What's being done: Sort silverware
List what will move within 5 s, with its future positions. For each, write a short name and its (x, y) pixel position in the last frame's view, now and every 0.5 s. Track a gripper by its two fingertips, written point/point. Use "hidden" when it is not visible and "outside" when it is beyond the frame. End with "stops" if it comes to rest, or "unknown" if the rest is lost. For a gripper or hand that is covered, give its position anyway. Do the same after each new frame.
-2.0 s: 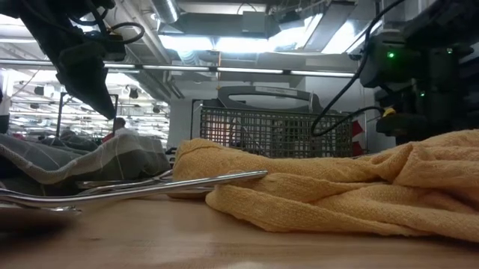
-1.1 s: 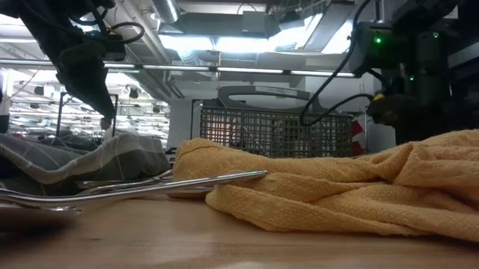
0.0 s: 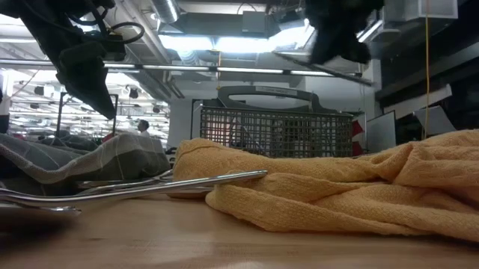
silver table knife: (322, 68) (268, 69) (249, 78) (244, 106) (240, 122) stops
robot's left gripper: (114, 117)/(115, 116) (115, 117)/(116, 116) (117, 116)/(118, 115) (117, 116)/(118, 115) (117, 116)/(121, 113) (139, 123)/(144, 120) (127, 160)/(133, 159) (130, 170)/(137, 169) (137, 169)/(144, 167) (136, 173)/(143, 171) (144, 169)/(145, 169)
robot's right gripper: (307, 65)/(309, 67) (257, 53)/(259, 55) (245, 74)/(247, 75) (242, 97)/(243, 98) (247, 103)/(251, 104) (260, 64)/(263, 67) (284, 28)/(286, 35) (302, 40)/(303, 48) (304, 42)/(305, 49) (303, 42)/(305, 49) (309, 48)/(310, 54)

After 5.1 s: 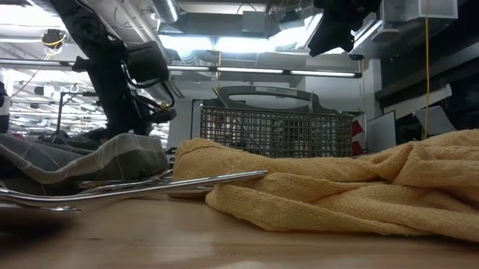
silver spoon: hidden (160, 117) (178, 28) (233, 27) (283, 49) (292, 71) (296, 79) (300, 92) (301, 110) (315, 121) (317, 122)
robot's left gripper: (145, 166)/(146, 166) (160, 117)/(160, 117) (188, 29)/(188, 29) (236, 27)/(236, 27) (286, 40)/(286, 40) (296, 65)/(297, 65) (302, 75)/(303, 75) (302, 86)/(303, 86) (300, 99)/(302, 98) (302, 86)/(305, 83) (290, 43)/(293, 39)
robot's right gripper: (310, 49)/(311, 55) (311, 49)/(312, 56) (310, 50)/(311, 56) (310, 51)/(311, 57) (313, 53)/(315, 59) (327, 47)/(328, 53) (328, 48)/(329, 54) (327, 59)/(331, 62) (315, 77)/(318, 80) (318, 76)/(321, 78) (350, 62)/(354, 68)

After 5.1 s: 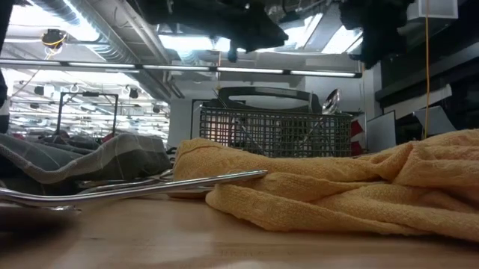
robot's left gripper: (284, 42)/(287, 38) (233, 47)/(236, 43) (211, 41)/(212, 36) stops
robot's right gripper: (364, 63)/(368, 70) (402, 67)/(405, 72) (410, 123)/(405, 128) (409, 159)/(404, 162) (416, 170)/(409, 173) (407, 170)/(404, 172) (406, 171)/(406, 171) (410, 161)/(410, 161) (400, 135)/(400, 135) (384, 89)/(384, 89) (356, 32)/(356, 32)

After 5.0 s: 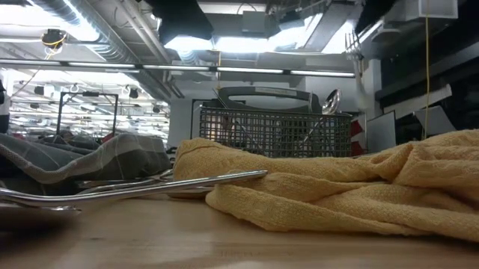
silver fork: (357, 70) (345, 56) (342, 60) (328, 78) (330, 106) (329, 120) (326, 124) (323, 128) stops
robot's left gripper: (211, 38)/(212, 33) (211, 38)/(212, 33) (211, 38)/(213, 33) (210, 40)/(211, 34) (164, 57)/(167, 51) (128, 44)/(132, 36) (106, 22)/(110, 11) (153, 6)/outside outside (217, 7)/outside (134, 130)/(132, 112)
robot's right gripper: (356, 32)/(356, 32) (351, 20)/(351, 20) (350, 22)/(350, 22) (333, 45)/(333, 45) (331, 77)/(331, 77) (329, 88)/(329, 88) (328, 89)/(328, 86) (328, 81)/(329, 77) (314, 41)/(316, 42) (324, 2)/(319, 12) outside

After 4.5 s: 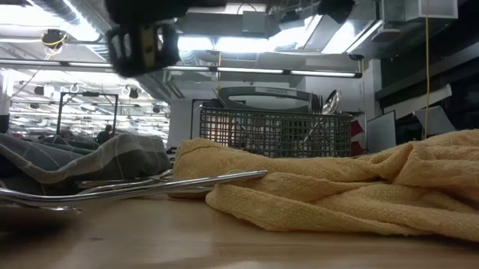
silver spoon: (118, 194) (118, 194) (118, 194) (119, 197) (119, 202) (118, 207) (117, 212) (115, 223) (125, 215) (161, 131) (271, 3)
robot's left gripper: (217, 7)/outside (134, 130)/(132, 112) (123, 169)/(116, 157) (120, 168)/(112, 156) (120, 222)/(114, 216) (150, 183)/(149, 166) (67, 210)/(53, 195) (45, 255)/(28, 249) (57, 243)/(56, 243) (115, 113)/(115, 113) (259, 4)/(260, 3)
robot's right gripper: (324, 2)/(319, 12) outside outside (328, 2)/(320, 16) (318, 2)/(311, 16) (318, 2)/(311, 16) (318, 2)/(311, 16) (319, 2)/(312, 16) (320, 0)/(313, 15) outside outside

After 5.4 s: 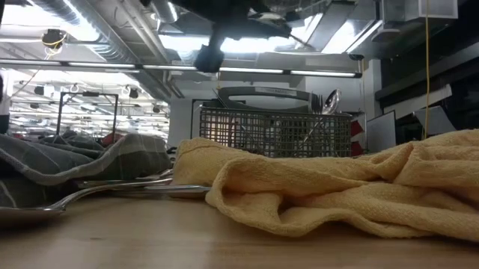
silver spoon: (281, 29) (287, 39) (287, 36) (293, 39) (298, 42) (309, 43) (316, 46) (289, 66) (293, 104) (297, 113) (295, 128)
robot's left gripper: (289, 34)/(289, 34) (291, 41)/(291, 41) (290, 39)/(290, 39) (291, 35)/(292, 34) (292, 34)/(292, 34) (287, 34)/(287, 34) (265, 26)/(265, 26) (244, 26)/(244, 26) (226, 38)/(226, 38) (171, 50)/(171, 49) (119, 39)/(119, 39)
robot's right gripper: outside (344, 1)/(338, 2) (300, 15)/(294, 11) (284, 17)/(280, 12) (281, 13)/(281, 13) (288, 20)/(288, 20) (301, 23)/(301, 23) (285, 45)/(285, 45) (290, 83)/(290, 83) (295, 94)/(295, 94) (292, 95)/(296, 94)

